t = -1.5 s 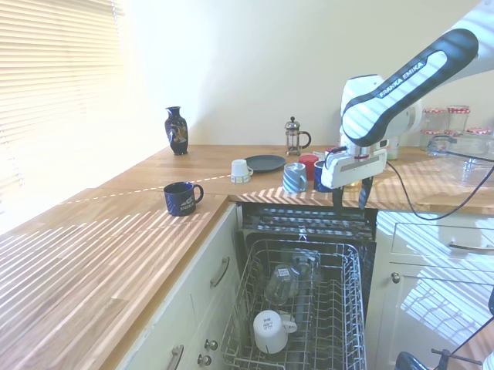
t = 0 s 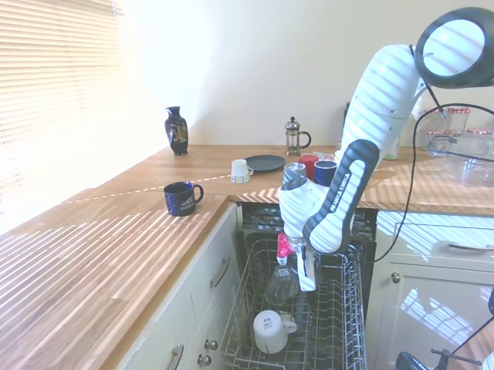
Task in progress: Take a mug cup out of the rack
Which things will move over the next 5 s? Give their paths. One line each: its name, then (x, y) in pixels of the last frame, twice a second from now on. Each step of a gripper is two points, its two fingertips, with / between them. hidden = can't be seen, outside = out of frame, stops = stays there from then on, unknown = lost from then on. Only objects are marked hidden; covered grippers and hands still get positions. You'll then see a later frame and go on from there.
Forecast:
white mug with printed base: (272, 331) (272, 331) (272, 331) (272, 330) (270, 330) (269, 329) (269, 328) (263, 317) (264, 306) (267, 277) (268, 244)
gripper: (309, 284)/(310, 305) (289, 303)/(291, 324) (285, 321)/(288, 343) (286, 322)/(290, 344) (287, 326)/(289, 340) (288, 333)/(289, 337) (288, 329)/(288, 331) (284, 311)/(284, 312) (284, 306)/(284, 307) (289, 273)/(289, 274) (289, 241)/(289, 242)

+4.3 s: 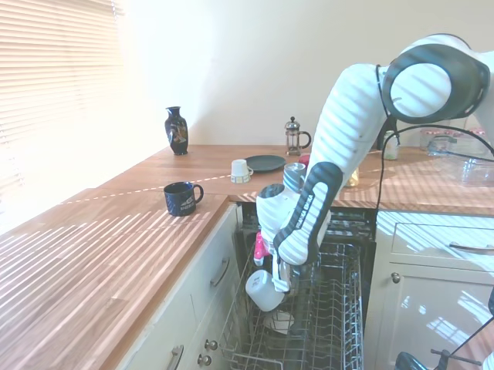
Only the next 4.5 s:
white mug with printed base: (266, 291) (267, 258) (265, 219) (265, 190) (266, 181) stops
gripper: (287, 285)/(287, 286) (290, 251)/(290, 252) (286, 220)/(285, 221) (285, 191)/(285, 192) (287, 181)/(287, 182) (288, 185)/(288, 186) (287, 187)/(286, 187) (285, 190)/(284, 191) stops

